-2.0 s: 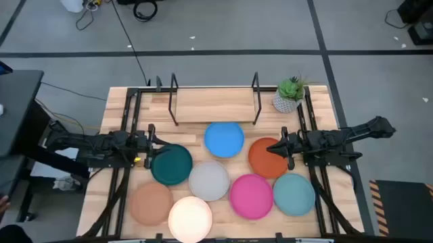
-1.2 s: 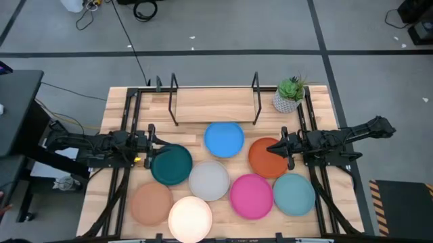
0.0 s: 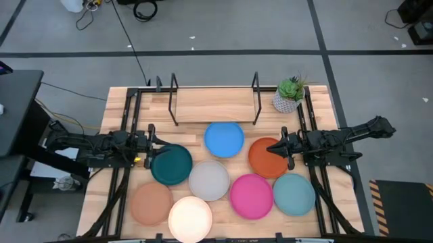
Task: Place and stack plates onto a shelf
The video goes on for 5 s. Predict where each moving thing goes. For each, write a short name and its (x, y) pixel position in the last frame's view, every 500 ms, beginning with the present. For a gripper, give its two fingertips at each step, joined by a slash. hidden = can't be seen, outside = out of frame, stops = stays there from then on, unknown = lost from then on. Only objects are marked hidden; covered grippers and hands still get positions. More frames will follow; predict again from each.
blue plate: (224, 139) (224, 139) (224, 139) (224, 139) (224, 139) (224, 139) (224, 139) (224, 141) (219, 146) (221, 126) (232, 110)
robot's left gripper: (171, 145)/(170, 149) (171, 144)/(170, 148) (170, 142)/(169, 146) (167, 139)/(167, 143) (167, 138)/(167, 142) stops
robot's right gripper: (266, 150)/(266, 149) (266, 150)/(266, 149) (268, 144)/(268, 143) (253, 148)/(253, 148) (238, 158)/(237, 153) (233, 159)/(231, 153) (232, 156)/(232, 153) (231, 161)/(231, 161) (228, 164)/(228, 164) (227, 144)/(227, 144) (233, 127)/(233, 127)

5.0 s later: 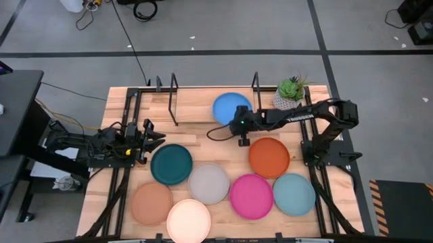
orange plate: (269, 158) (269, 158) (269, 158) (269, 158) (269, 158) (269, 158) (268, 153) (262, 147) (250, 141) (238, 136) (226, 131)
robot's right gripper: (233, 127)/(233, 127) (234, 124)/(234, 122) (235, 122)/(235, 119) (235, 121)/(236, 119) (242, 151)/(242, 148) (250, 163)/(252, 159) (249, 165)/(251, 161) (249, 165)/(251, 162) (250, 167)/(250, 167) (244, 167)/(244, 167) (233, 154)/(233, 154)

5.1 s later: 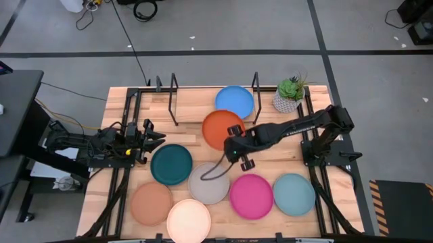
orange plate: (223, 130) (227, 120) (230, 111) (233, 102) stops
robot's left gripper: (166, 136)/(165, 139) (166, 136)/(165, 140) (166, 136)/(166, 140) (166, 136)/(166, 140) (167, 137)/(166, 141) (168, 138)/(167, 142) (164, 134)/(163, 138) (166, 134)/(166, 137) (176, 151)/(176, 155) (191, 176)/(190, 183) (193, 187)/(190, 194)
robot's right gripper: (233, 150)/(233, 149) (235, 125)/(235, 125) (236, 119)/(236, 119) (236, 118)/(236, 116) (234, 125)/(234, 124) (223, 145)/(223, 144) (218, 154)/(218, 153) (223, 159)/(223, 158) (229, 151)/(229, 150) stops

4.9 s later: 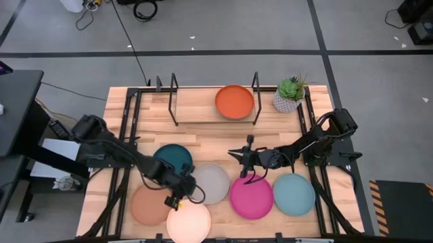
gray plate: (208, 184) (208, 183) (207, 176) (202, 148) (197, 120) (197, 108) stops
dark teal plate: (171, 164) (171, 164) (165, 161) (160, 159) stops
robot's left gripper: (193, 187)/(190, 194) (192, 187)/(189, 192) (192, 187)/(192, 187) (199, 163)/(199, 163) (197, 137)/(197, 137) (197, 121)/(197, 122) (200, 122)/(200, 122) (198, 119)/(198, 122) (197, 130)/(197, 134) (193, 176)/(192, 180) (195, 195)/(196, 200)

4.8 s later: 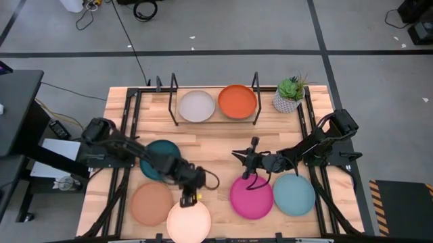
cream plate: (189, 221) (189, 221) (190, 221) (199, 187) (203, 172) (203, 170) (204, 170) (206, 158) (205, 132) (200, 111) (198, 105)
robot's left gripper: (195, 192)/(196, 196) (194, 198)/(194, 202) (194, 198)/(194, 198) (202, 164)/(202, 165) (209, 163)/(209, 169) (207, 188)/(208, 195) (206, 188)/(206, 193) (206, 185)/(206, 185) (208, 151)/(208, 151) (203, 127)/(203, 127) (198, 119)/(198, 120)
robot's right gripper: (232, 153)/(232, 151) (230, 157)/(230, 156) (230, 156)/(230, 155) (230, 158)/(230, 157) (231, 159)/(231, 157) (231, 159)/(231, 157) (231, 159)/(231, 157) (231, 159)/(231, 157) (231, 159)/(231, 157) (233, 162)/(233, 161) (234, 165)/(234, 163)

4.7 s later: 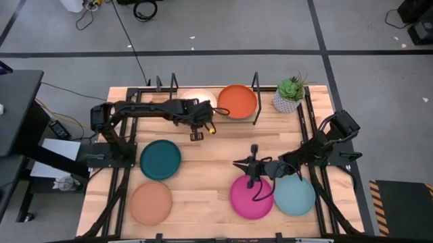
tan plate: (151, 203) (151, 203) (151, 203) (151, 203) (151, 203) (151, 203) (151, 203) (151, 203) (156, 200) (182, 183) (198, 152)
robot's left gripper: (201, 122)/(201, 122) (202, 117)/(202, 120) (196, 112)/(197, 117) (191, 115)/(192, 119) (191, 115)/(193, 119) (198, 153)/(199, 156) (180, 192)/(183, 196) (170, 200)/(173, 201) (172, 206)/(174, 207) (192, 214)/(192, 214) (209, 169)/(209, 169)
robot's right gripper: (233, 163)/(233, 162) (234, 165)/(234, 163) (234, 165)/(234, 163) (234, 165)/(234, 163) (234, 165)/(234, 163) (234, 165)/(234, 163) (231, 160)/(231, 159) (227, 162)/(227, 160) (226, 161)/(226, 160) (226, 163)/(226, 161) (229, 171)/(229, 170)

